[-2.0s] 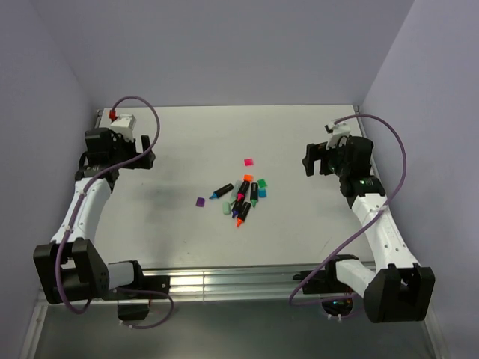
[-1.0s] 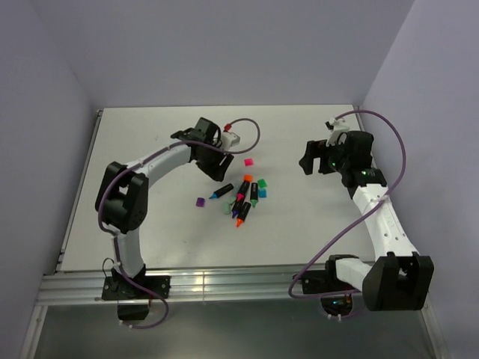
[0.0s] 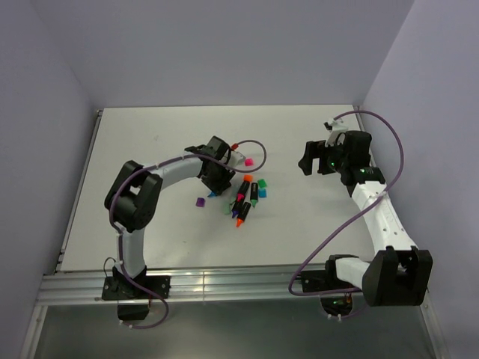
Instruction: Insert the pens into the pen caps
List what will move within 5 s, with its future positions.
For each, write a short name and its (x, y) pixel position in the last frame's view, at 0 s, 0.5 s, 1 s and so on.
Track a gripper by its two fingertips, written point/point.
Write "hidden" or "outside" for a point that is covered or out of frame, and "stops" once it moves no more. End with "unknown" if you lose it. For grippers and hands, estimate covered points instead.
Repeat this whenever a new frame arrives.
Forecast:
black highlighter with blue tip: (220, 190) (222, 178) (230, 146) (237, 147) (245, 150) (246, 150) (247, 150) (255, 151) (293, 145) (318, 139) (315, 140)
robot's left gripper: (215, 189)/(220, 194) (218, 176)/(222, 180) (227, 148)/(232, 152) (235, 153)/(240, 157) (240, 157)/(245, 161) (241, 157)/(246, 162) (243, 158)/(248, 162) (241, 155)/(253, 166) (245, 169)/(260, 174) (263, 190)/(276, 193) (257, 191)/(268, 192)
robot's right gripper: (299, 163)/(322, 159) (293, 150)/(314, 150) (259, 133)/(271, 140) (249, 137)/(259, 144) (245, 147)/(251, 152) (244, 149)/(249, 152) (245, 151)/(248, 153) (252, 147)/(254, 148) (308, 135)/(310, 136) (321, 134)/(323, 136) (318, 135)/(320, 137)

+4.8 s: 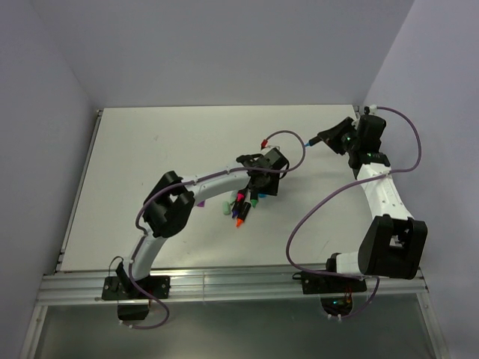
black highlighter with blue tip: (316, 140) (313, 140) (313, 140) (312, 140) (303, 140) (279, 141) (265, 145) (250, 150) (247, 151) (246, 153) (244, 154)
blue cap: (262, 193) (262, 193) (263, 193) (264, 193) hidden (237, 185) (236, 180) (235, 175) (236, 169) (237, 164) (237, 164)
black highlighter with pink tip: (242, 191) (242, 191) (242, 191) (240, 190) (226, 186) stops
black highlighter with green tip: (254, 194) (253, 194) (252, 194) (250, 195) (242, 197) stops
pale green highlighter: (235, 192) (235, 192) (235, 192) (232, 192) (218, 190) hidden hidden (216, 189) stops
robot's left gripper: (260, 191)/(272, 193) (257, 193)/(267, 194) (259, 194)/(268, 194) (261, 191)/(266, 192) (246, 177)/(251, 181) (232, 179)/(235, 184) (228, 177)/(230, 183) (232, 172)/(235, 177) (232, 164)/(235, 169) stops
robot's right gripper: (320, 134)/(322, 136) (317, 135)/(319, 137) (317, 135)/(319, 137) (317, 135)/(319, 137) (309, 132)/(311, 134) (278, 133)/(279, 134) (256, 141)/(257, 141) (250, 141)/(251, 142) (248, 141)/(249, 142) (246, 144)/(247, 144) (243, 146)/(244, 146)

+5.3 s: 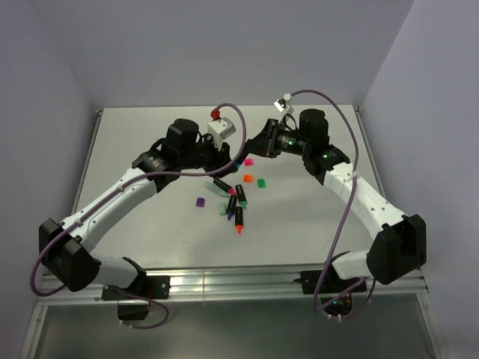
black highlighter with blue tip: (243, 155) (238, 160) (232, 166) (229, 170) (229, 171) (231, 171) (232, 173) (234, 176) (232, 183) (227, 194) (224, 201)
blue cap: (236, 165) (231, 169) (226, 174) (222, 178) (223, 178) (225, 177) (227, 179) (229, 183) (229, 192) (224, 202) (222, 209)
robot's left gripper: (233, 164)/(237, 168) (226, 170)/(230, 174) (222, 173)/(227, 176) (221, 177)/(225, 179) (221, 174)/(227, 177) (219, 136)/(230, 145) (182, 132)/(190, 152) (193, 166)/(194, 181) (204, 178)/(205, 188) (214, 194)/(213, 201) (219, 198)/(217, 207)
robot's right gripper: (241, 148)/(242, 148) (234, 156)/(235, 156) (230, 159)/(231, 161) (229, 163)/(230, 165) (230, 164)/(231, 166) (232, 168)/(232, 171) (233, 159)/(234, 162) (234, 163)/(234, 166) (229, 177)/(229, 179) (223, 185)/(223, 188) (219, 191)/(219, 194)

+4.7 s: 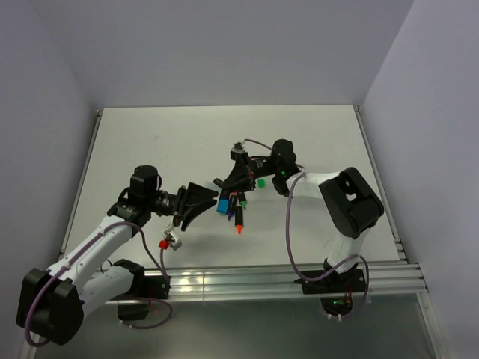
black highlighter with blue tip: (225, 199) (223, 202) (221, 204) (220, 204) (221, 205) (217, 197) (209, 178) (212, 148) (214, 138) (214, 141) (217, 142)
blue cap: (222, 207) (221, 211) (219, 213) (219, 213) (219, 214) (216, 206) (209, 187) (213, 149) (213, 131) stops
robot's left gripper: (217, 195)/(216, 203) (219, 201)/(217, 210) (221, 201)/(219, 207) (222, 205)/(221, 208) (223, 205)/(222, 209) (220, 207)/(219, 211) (210, 179)/(210, 183) (214, 148)/(215, 154) (214, 128)/(216, 133) (214, 136)/(215, 140) (218, 136)/(219, 140)
robot's right gripper: (221, 188)/(221, 191) (218, 194)/(219, 197) (217, 195)/(217, 198) (216, 196)/(216, 199) (214, 188)/(217, 204) (243, 125)/(240, 144) (259, 121)/(270, 126) (271, 158)/(286, 148) (271, 155)/(279, 135) (243, 162)/(241, 139) (227, 164)/(224, 147)

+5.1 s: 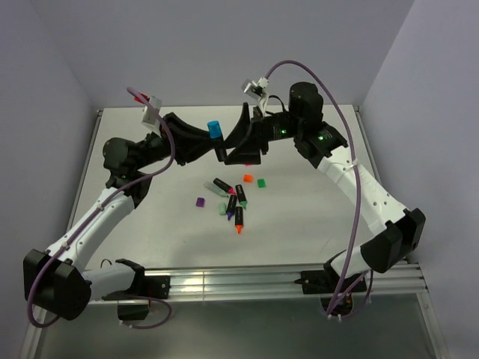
black highlighter with blue tip: (218, 142) (219, 140) (220, 142) (221, 151) (220, 157) (219, 160) (219, 162) (219, 164) (218, 163) (217, 164) (220, 168)
blue cap: (215, 129) (216, 126) (216, 128) (216, 137) (216, 144) (215, 147) (214, 150) (213, 151) (213, 150) (214, 150) (217, 154)
robot's left gripper: (219, 136)/(219, 140) (219, 134)/(219, 137) (220, 134)/(220, 137) (212, 129)/(219, 140) (196, 128)/(207, 142) (210, 129)/(214, 135) (212, 132)/(215, 138) (216, 137)/(217, 141) (218, 140)/(218, 141) (218, 137)/(219, 138) (222, 145)/(222, 146)
robot's right gripper: (224, 161)/(221, 147) (215, 156)/(214, 149) (214, 156)/(213, 153) (215, 166)/(214, 164) (217, 172)/(216, 170) (215, 176)/(214, 174) (215, 178)/(214, 176) (214, 179)/(214, 177) (214, 180)/(214, 179) (211, 176)/(211, 175) (217, 181)/(217, 181)

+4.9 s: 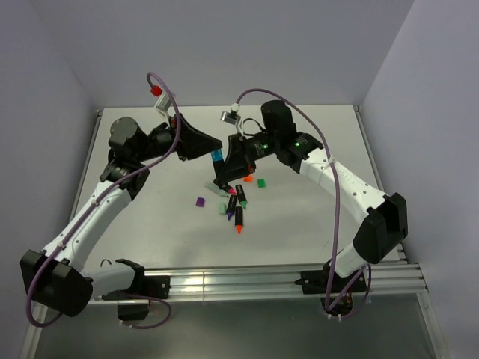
black highlighter with blue tip: (219, 168) (223, 168) (224, 166) (226, 164) (226, 162) (229, 162) (232, 163) (236, 167) (240, 172) (244, 174) (240, 169)
blue cap: (216, 154) (221, 155) (222, 153) (223, 151) (224, 149) (226, 149) (229, 150) (233, 156) (236, 162) (239, 164) (235, 159)
robot's left gripper: (221, 144)/(222, 145) (226, 146)/(226, 147) (225, 142)/(226, 143) (229, 142)/(229, 143) (229, 140)/(230, 141) (232, 142)/(233, 143) (235, 144)/(236, 146) (237, 147)/(238, 150) (241, 160)/(242, 163) (244, 160)/(244, 163) (240, 153)/(241, 155)
robot's right gripper: (216, 181)/(216, 180) (221, 181)/(220, 181) (220, 177)/(219, 176) (221, 176)/(221, 176) (221, 174)/(221, 172) (224, 174)/(224, 172) (229, 174)/(229, 172) (230, 176)/(230, 173) (239, 186)/(239, 183) (242, 184)/(243, 181) (236, 177)/(236, 173)

